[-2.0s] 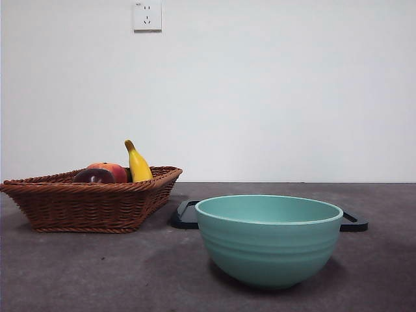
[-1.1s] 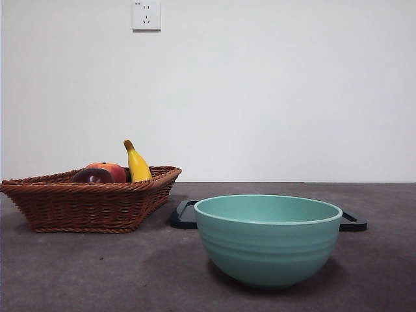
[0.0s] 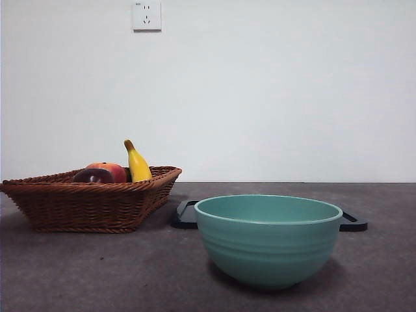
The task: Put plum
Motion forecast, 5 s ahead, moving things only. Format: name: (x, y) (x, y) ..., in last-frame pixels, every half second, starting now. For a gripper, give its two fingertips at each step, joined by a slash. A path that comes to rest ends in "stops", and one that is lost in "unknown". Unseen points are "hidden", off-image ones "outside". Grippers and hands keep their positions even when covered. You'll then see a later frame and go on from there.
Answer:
dark red plum: (94, 189) (94, 189) (94, 189) (94, 189) (94, 188) (91, 183) (119, 160) (229, 129) (261, 204) (265, 217) (262, 228)
left gripper: outside outside outside (30, 105)/(83, 85) (59, 146)/(108, 136) (69, 181)/(111, 182) (99, 156)/(138, 155) (204, 134)/(250, 116) (240, 202)/(284, 206) (248, 217)/(286, 230) (247, 202)/(291, 208)

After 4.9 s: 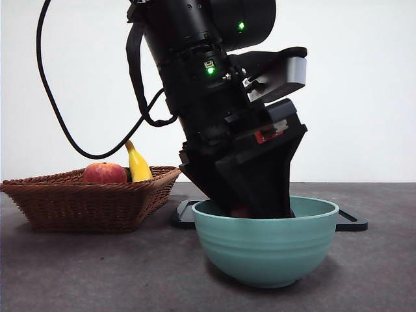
dark red plum: (262, 228) (263, 228) (263, 228) (263, 228) (263, 228) (263, 228) (263, 228) (263, 228) (263, 228) (264, 221) (254, 165)
teal bowl: (265, 240) (268, 240) (268, 240) (268, 240) (268, 240) (268, 240) (268, 240) (268, 240) (268, 240) (268, 232) (254, 173)
left gripper: (243, 224)/(286, 235) (255, 146)/(300, 139) (143, 10)/(179, 1) (54, 75)/(83, 17) (54, 75)/(73, 1) stops
right gripper: outside outside outside outside outside (375, 49)/(413, 101) (316, 137)/(362, 165) (297, 197)/(333, 206) (302, 223)/(328, 222) (303, 221)/(323, 217) (288, 168)/(304, 165)

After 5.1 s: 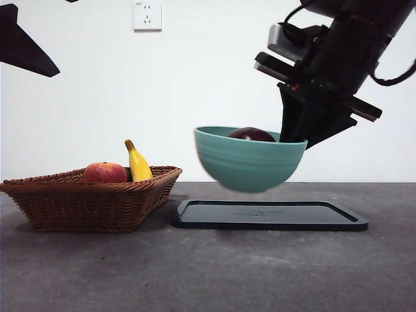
dark red plum: (251, 151) (258, 149) (263, 180) (262, 189) stops
teal bowl: (250, 159) (256, 156) (262, 185) (261, 195) stops
left gripper: (55, 75)/(75, 1) (55, 75)/(75, 1) (55, 75)/(75, 1) (55, 75)/(75, 1) (55, 75)/(75, 1) (55, 75)/(75, 1) (55, 75)/(75, 1) (55, 75)/(75, 1) (55, 75)/(75, 1) (66, 69)/(86, 0) (108, 48)/(131, 0)
right gripper: (284, 155)/(300, 151) (285, 151)/(295, 150) (290, 181)/(299, 179) (288, 191)/(298, 190) (282, 183)/(302, 189) (291, 122)/(312, 128) (317, 41)/(339, 53) (361, 18)/(384, 39) (393, 3)/(412, 25) (398, 0)/(414, 16) (398, 0)/(414, 15)

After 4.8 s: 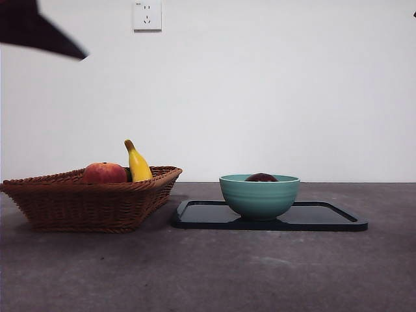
dark red plum: (261, 190) (261, 190) (261, 190) (261, 190) (261, 190) (261, 190) (261, 190) (258, 152) (178, 37) (105, 21) (94, 132)
left gripper: (85, 57)/(105, 0) (148, 32)/(175, 0) (206, 55)/(240, 22) (233, 122)/(268, 107) (246, 167)/(280, 164) (248, 182)/(282, 183) (250, 186)/(281, 188) (245, 147)/(275, 147) (163, 34)/(194, 23) (85, 15)/(125, 6) (76, 124)/(113, 122)

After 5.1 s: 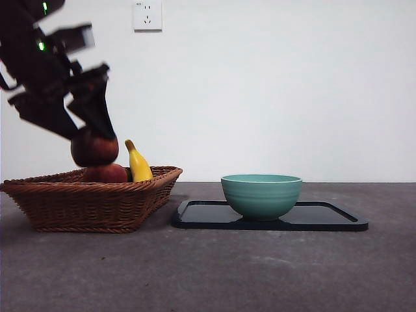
dark red plum: (94, 148) (96, 173) (99, 189) stops
teal bowl: (261, 197) (261, 197) (261, 197) (261, 197) (261, 197) (261, 197) (261, 197) (261, 197) (261, 177) (271, 98) (271, 114)
left gripper: (76, 140)/(112, 138) (76, 168)/(114, 168) (75, 141)/(113, 130) (54, 47)/(83, 15) (8, 24)/(26, 0) stops
right gripper: outside outside outside outside outside outside (300, 97)/(330, 111) (282, 176)/(310, 185) (288, 168)/(303, 169) (304, 95)/(315, 96) (305, 109)/(322, 107)

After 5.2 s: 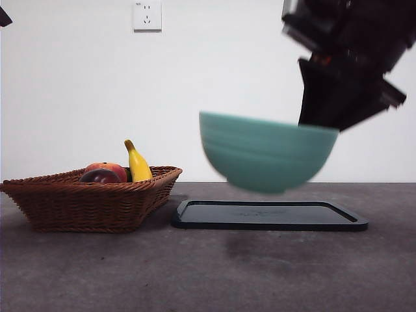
teal bowl: (267, 151) (267, 226) (265, 238) stops
left gripper: (10, 23)/(29, 0) (10, 23)/(29, 0) (10, 23)/(29, 0) (9, 23)/(28, 0) (9, 21)/(28, 0) (12, 12)/(30, 0) outside outside outside outside outside
right gripper: (302, 144)/(321, 140) (298, 214)/(321, 207) (298, 163)/(323, 164) (311, 65)/(337, 77) (347, 0)/(376, 7) (345, 0)/(374, 3) outside outside outside outside outside

